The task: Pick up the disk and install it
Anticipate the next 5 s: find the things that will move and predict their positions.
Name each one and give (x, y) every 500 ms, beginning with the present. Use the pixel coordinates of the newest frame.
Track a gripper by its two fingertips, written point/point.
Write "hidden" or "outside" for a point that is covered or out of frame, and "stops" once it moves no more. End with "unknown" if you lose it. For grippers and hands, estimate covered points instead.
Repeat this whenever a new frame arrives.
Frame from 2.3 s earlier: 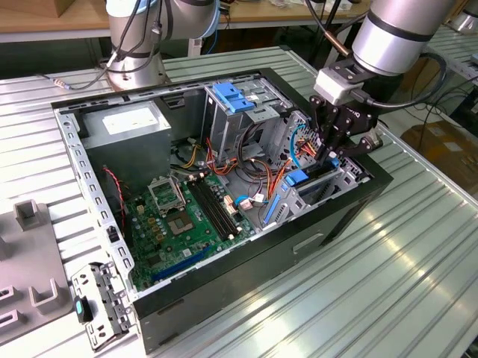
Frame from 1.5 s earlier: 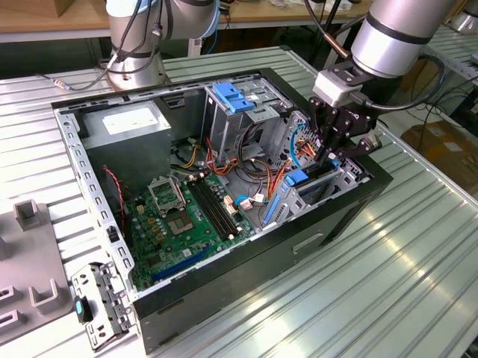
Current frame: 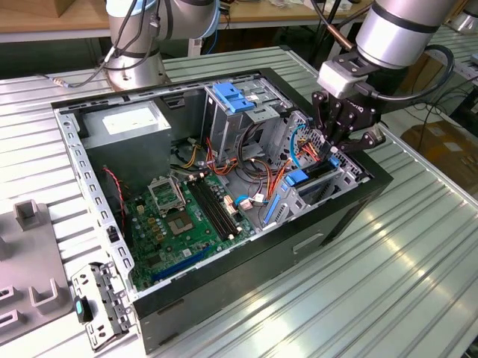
gripper: (325, 155)/(325, 155) (325, 155)/(326, 155) (325, 155)/(326, 155) (322, 156)/(322, 156) (323, 152)/(324, 152) (327, 146)/(327, 146) (331, 138)/(331, 138) (335, 129)/(335, 130) (329, 123)/(330, 123) (319, 114)/(320, 114) (314, 113)/(314, 113)

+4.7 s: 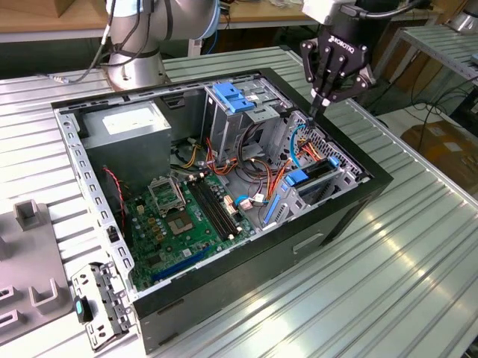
gripper: (317, 113)/(317, 113) (312, 114)/(313, 114) (310, 119)/(311, 119) (309, 122)/(312, 125) (308, 126)/(311, 129) (306, 129)/(312, 133) (304, 131)/(313, 138) (305, 136)/(310, 139) (307, 137)/(312, 141) (308, 139)/(314, 142) (308, 140)/(316, 145)

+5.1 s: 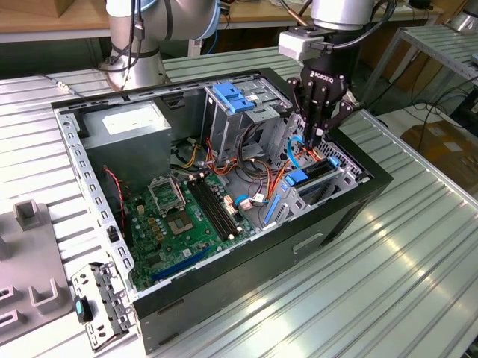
gripper: (309, 140)/(316, 144) (311, 142)/(314, 143) (314, 146)/(317, 148) (317, 151)/(320, 153) (318, 154)/(321, 156) stops

